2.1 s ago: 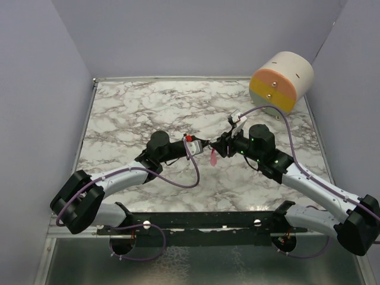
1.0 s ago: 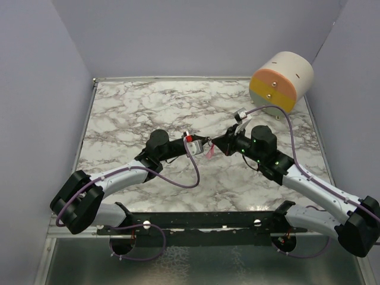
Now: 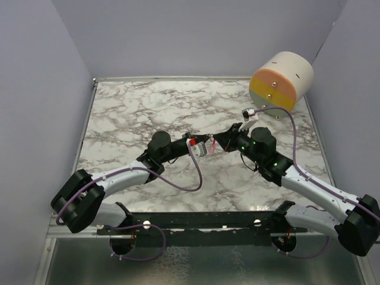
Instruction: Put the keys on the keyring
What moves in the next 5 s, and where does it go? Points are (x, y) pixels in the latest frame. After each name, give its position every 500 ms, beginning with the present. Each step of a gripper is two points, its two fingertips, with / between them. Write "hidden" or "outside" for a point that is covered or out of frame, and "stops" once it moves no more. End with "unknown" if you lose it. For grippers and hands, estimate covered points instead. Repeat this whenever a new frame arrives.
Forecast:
robot's right gripper: (215, 134)/(216, 134) (216, 128)/(216, 128) (217, 126)/(217, 126) (221, 127)/(227, 124) (219, 140)/(227, 134) (219, 138)/(227, 132) (219, 138)/(227, 132) (214, 144)/(220, 137) stops

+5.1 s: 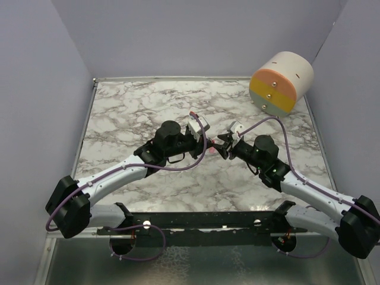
robot's right gripper: (211, 144)/(217, 136) (213, 142)/(213, 141) (220, 138)/(220, 137) (219, 141)/(220, 140) (216, 144)/(219, 141) (214, 145)/(217, 141) (213, 147)/(216, 142) (212, 146)/(215, 141) (213, 142)/(213, 141) (212, 143)/(215, 139) (216, 141)/(219, 136)

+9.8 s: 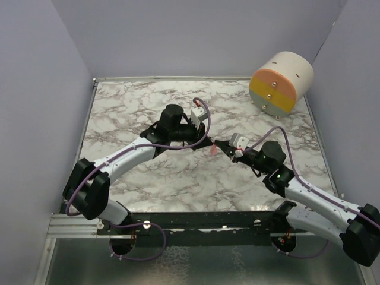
robot's left gripper: (211, 142)/(212, 142) (211, 141)/(211, 141) (210, 140)/(210, 141) (207, 140)/(207, 141) (205, 142)/(206, 143) (205, 144)/(206, 144) (206, 145)/(206, 146) (206, 145)/(206, 146) (207, 143)/(207, 144) (207, 142)/(208, 142) (204, 145)/(205, 146)

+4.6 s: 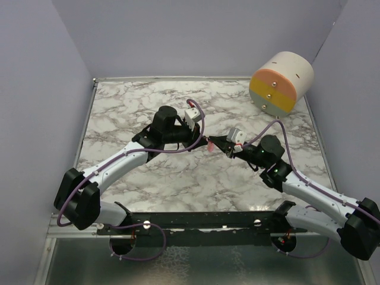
keyring with pink tag: (210, 145) (212, 149) (213, 153) (213, 153) (215, 153) (215, 158) (210, 159) (205, 160) (198, 161) stops
black-headed key: hidden hidden (204, 147) (206, 147) (203, 158) (193, 141) (190, 134) stops
robot's left gripper: (207, 142)/(208, 142) (204, 145)/(205, 146) (205, 147)/(206, 148) (208, 145)/(208, 146) (206, 145)/(208, 148) (199, 144)/(202, 147) (187, 135)/(192, 138) (180, 135)/(186, 138) (176, 134)/(183, 137) (174, 135)/(180, 137) (171, 137)/(177, 138)
robot's right gripper: (208, 138)/(208, 137) (213, 141)/(214, 140) (213, 143)/(214, 143) (212, 144)/(213, 143) (215, 143)/(216, 142) (213, 150)/(214, 149) (206, 149)/(207, 149) (198, 149)/(199, 148) (189, 153)/(194, 147) (190, 152)/(197, 147) (197, 159)/(203, 154)

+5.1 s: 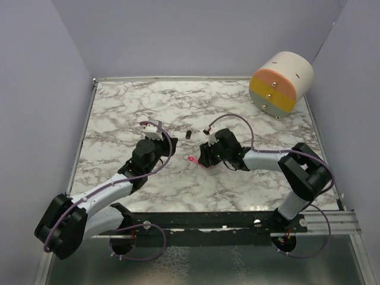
keyring with pink tag: (196, 161) (191, 162) hidden hidden (181, 165) stops
robot's left gripper: (171, 137)/(177, 138) (169, 139)/(175, 140) (161, 138)/(168, 138) (157, 138)/(165, 138) (165, 145)/(170, 146) (167, 150)/(172, 150) (168, 153)/(173, 154) (170, 154)/(175, 154) (172, 156)/(177, 156) stops
robot's right gripper: (198, 162)/(205, 157) (195, 172)/(202, 167) (170, 179)/(176, 173) (173, 166)/(183, 156) (189, 154)/(201, 147) (193, 154)/(205, 146) (195, 141)/(206, 136) (191, 126)/(199, 121) (189, 125)/(195, 119) (191, 128)/(195, 123) (189, 130)/(193, 126)

